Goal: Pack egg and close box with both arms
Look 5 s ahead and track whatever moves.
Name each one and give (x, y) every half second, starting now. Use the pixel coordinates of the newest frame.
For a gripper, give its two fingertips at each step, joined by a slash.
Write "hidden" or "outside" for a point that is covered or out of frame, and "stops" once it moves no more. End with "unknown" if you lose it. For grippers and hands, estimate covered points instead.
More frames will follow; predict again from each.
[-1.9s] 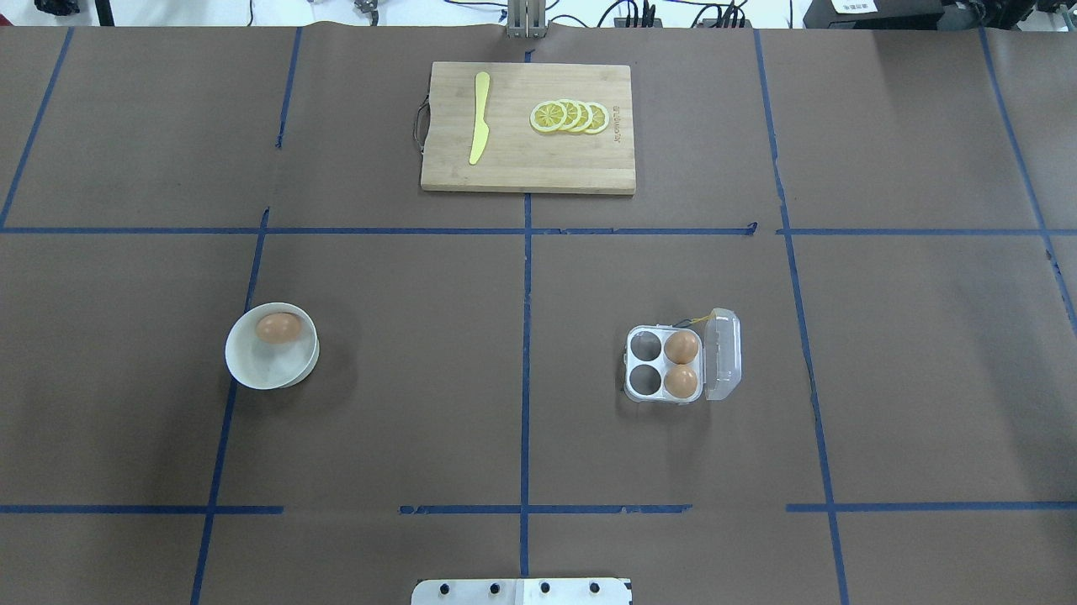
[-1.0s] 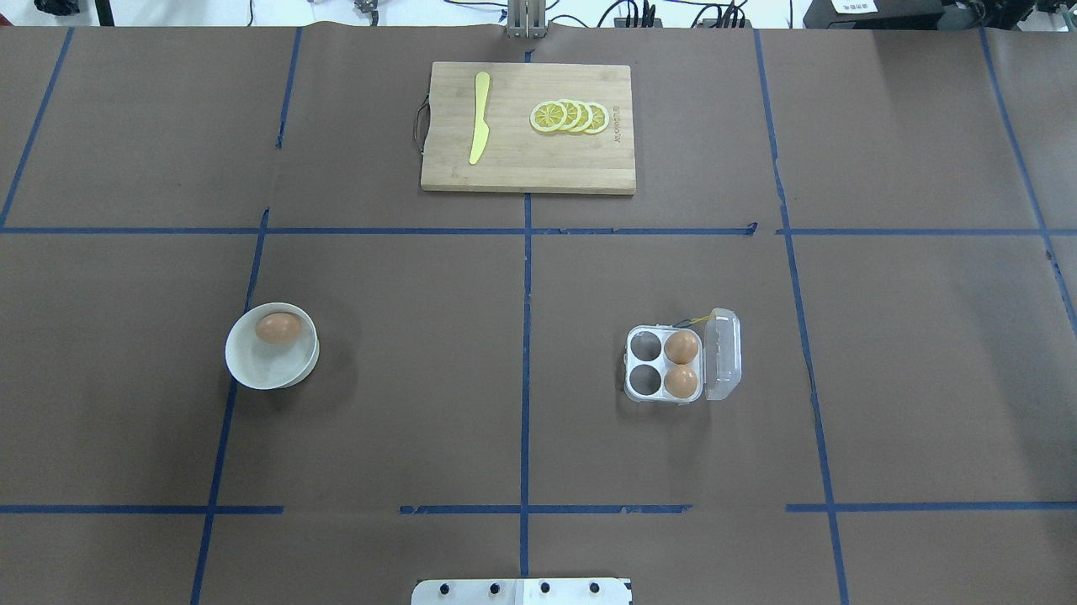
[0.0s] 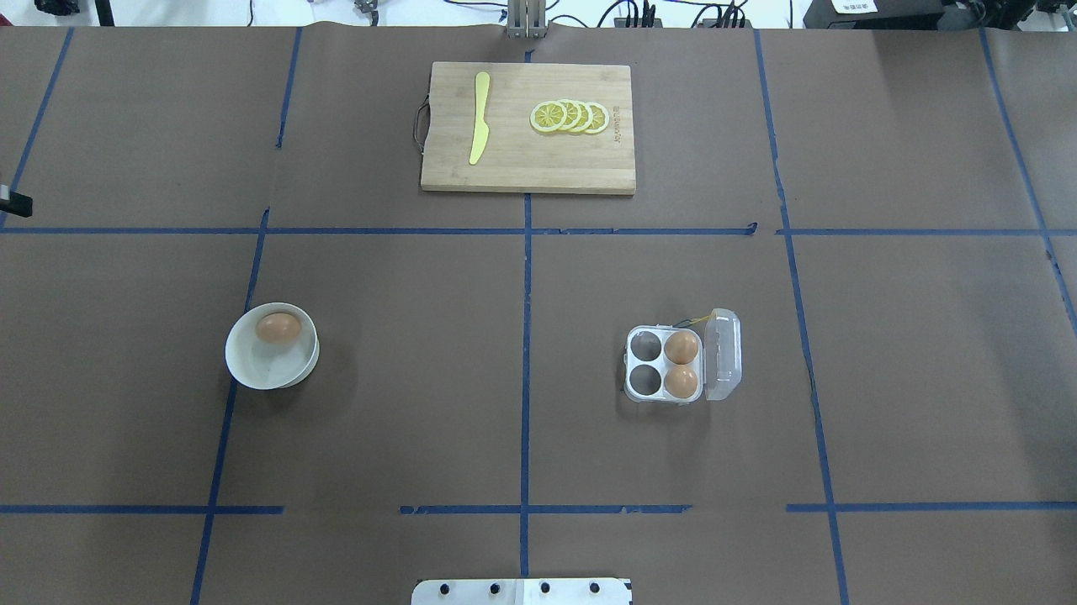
robot's left gripper: outside/(23, 210) (69, 260)/(114, 209) (142, 291)/(178, 231) (216, 306)/(245, 243) (247, 331)/(267, 271) (251, 337)/(269, 280) (260, 344)/(277, 291) (265, 352)/(279, 303) (268, 360)/(281, 312) stops

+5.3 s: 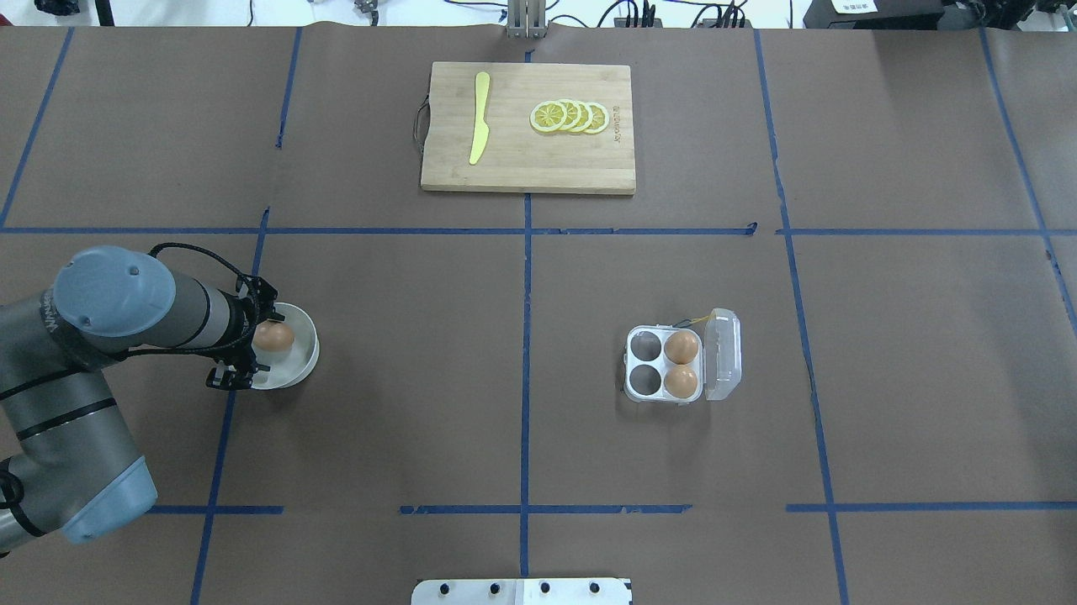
brown egg: (273, 336) (271, 340) (270, 336) (303, 324) (361, 307) (421, 307) (482, 317) (543, 327) (587, 325) (644, 350) (644, 365)
robot's left gripper: (264, 366)/(278, 320) (267, 363)/(280, 323) (271, 356)/(281, 325) (268, 342)/(281, 310) (329, 317)/(351, 289) (407, 307)/(431, 282) (447, 324)/(474, 302) (532, 327)/(564, 315) (573, 318)/(607, 317) (617, 342)/(651, 344) (631, 355)/(665, 358)

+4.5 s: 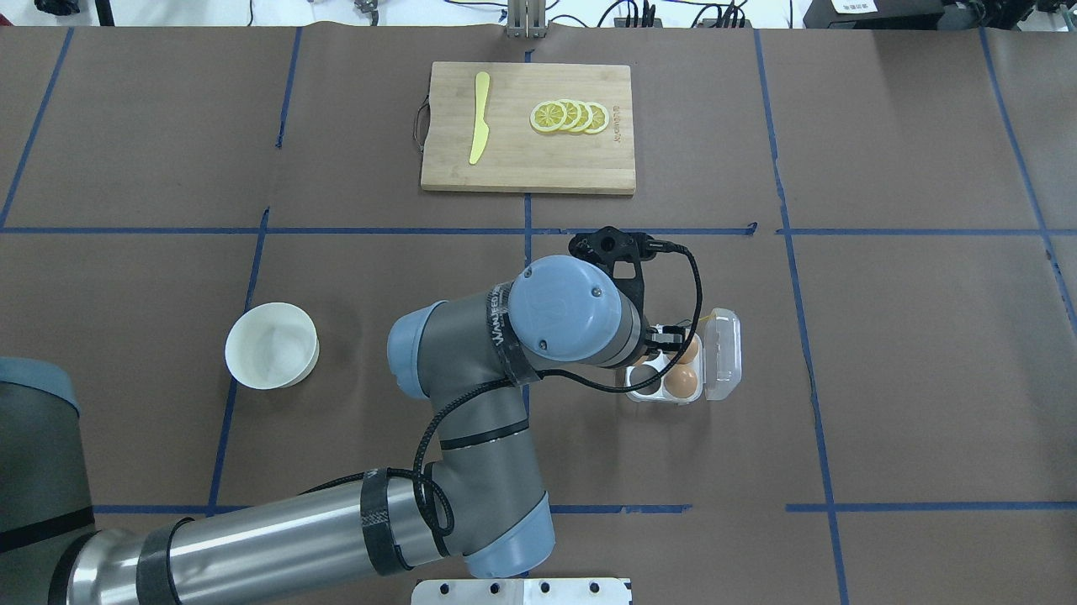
brown egg: (644, 350) (644, 365) (645, 377) (646, 380) (646, 380) (646, 380) (646, 380) (642, 382) stops
clear plastic egg box: (682, 358) (682, 358) (682, 358) (682, 358) (682, 358) (682, 358) (682, 358) (669, 365) (660, 371) stops
robot's left gripper: (617, 342)/(651, 344) (631, 355)/(665, 358) (633, 358)/(668, 361) (624, 359)/(676, 363) (597, 316)/(645, 319) (491, 244)/(535, 254) (379, 215)/(422, 231) (295, 190)/(338, 208) (269, 187)/(312, 205) (245, 177)/(287, 198) (102, 154)/(145, 180)
robot's right gripper: outside outside outside outside outside outside (871, 271)/(924, 278) (699, 340)/(754, 347) (639, 335)/(701, 345) (737, 271)/(800, 277) (934, 232)/(992, 228)

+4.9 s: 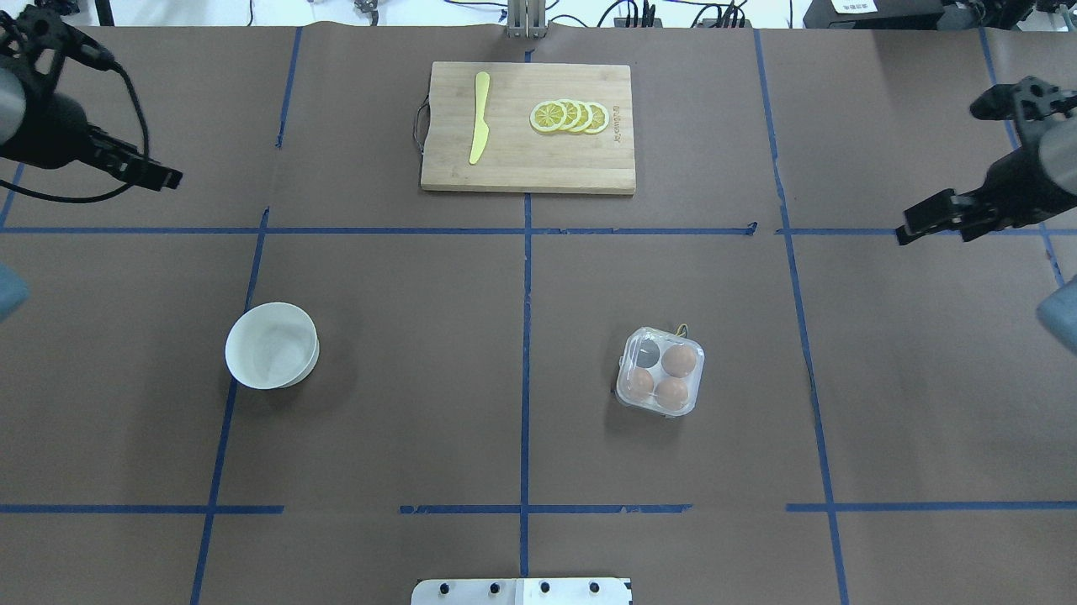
robot's left gripper: (135, 156)/(178, 182) outside/(1, 208) outside outside outside outside outside outside outside outside outside
robot's right gripper: (896, 240)/(956, 237) outside outside outside outside outside outside outside outside outside outside

